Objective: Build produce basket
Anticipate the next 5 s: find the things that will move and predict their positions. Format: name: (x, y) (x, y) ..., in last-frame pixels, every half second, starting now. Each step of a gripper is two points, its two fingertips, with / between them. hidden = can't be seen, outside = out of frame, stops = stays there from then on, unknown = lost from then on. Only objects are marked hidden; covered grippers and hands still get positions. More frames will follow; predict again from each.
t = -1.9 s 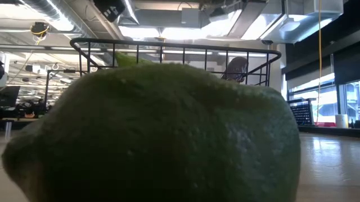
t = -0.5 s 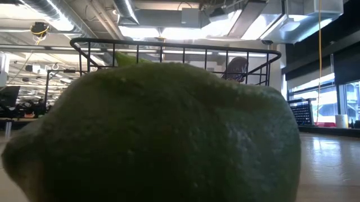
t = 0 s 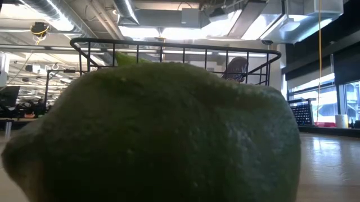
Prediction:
robot's right gripper: outside outside outside outside/(260, 6) stops

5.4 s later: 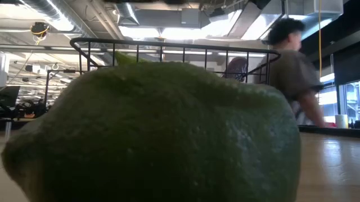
green lime: (163, 143) (163, 143) (201, 140) (197, 139) (212, 140) (228, 140) (232, 139) (233, 135) (219, 103) (194, 14) (168, 24)
robot's left gripper: outside (190, 72)/outside (191, 105)/(243, 23) (190, 101)/(189, 14) (186, 124)/(179, 87) (197, 161)/(241, 158) (203, 159)/(243, 154) (173, 170)/(181, 158) (184, 116)/(197, 87) outside (155, 23)/(161, 18)
robot's right gripper: outside/(262, 7) outside/(258, 4) outside/(255, 3) outside/(255, 2) outside/(255, 2) outside/(255, 2) outside/(255, 2) outside/(257, 3) outside outside outside

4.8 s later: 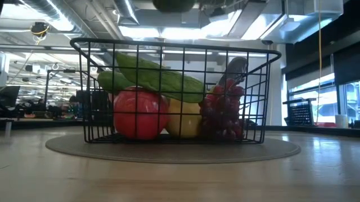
green lime: (174, 2) (159, 56) (173, 63) (169, 62) (170, 65) (171, 66) (171, 66) (171, 64) (170, 70) stops
robot's left gripper: outside (153, 57)/(157, 54) (165, 72)/(168, 69) (161, 70)/(161, 64) (162, 73)/(162, 68) (162, 72)/(161, 66) (162, 72)/(162, 65) (162, 71)/(161, 63) (164, 71)/(159, 60) (162, 35)/(160, 17) outside

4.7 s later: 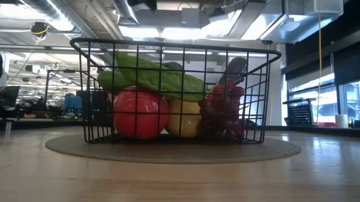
robot's left gripper: (158, 12)/outside outside outside outside outside outside outside outside (75, 12)/(75, 12) (85, 47)/(85, 47) (83, 44)/(83, 44)
robot's right gripper: outside outside outside outside outside outside outside outside (298, 11)/(298, 11) (300, 14)/(300, 14) (299, 31)/(299, 31)

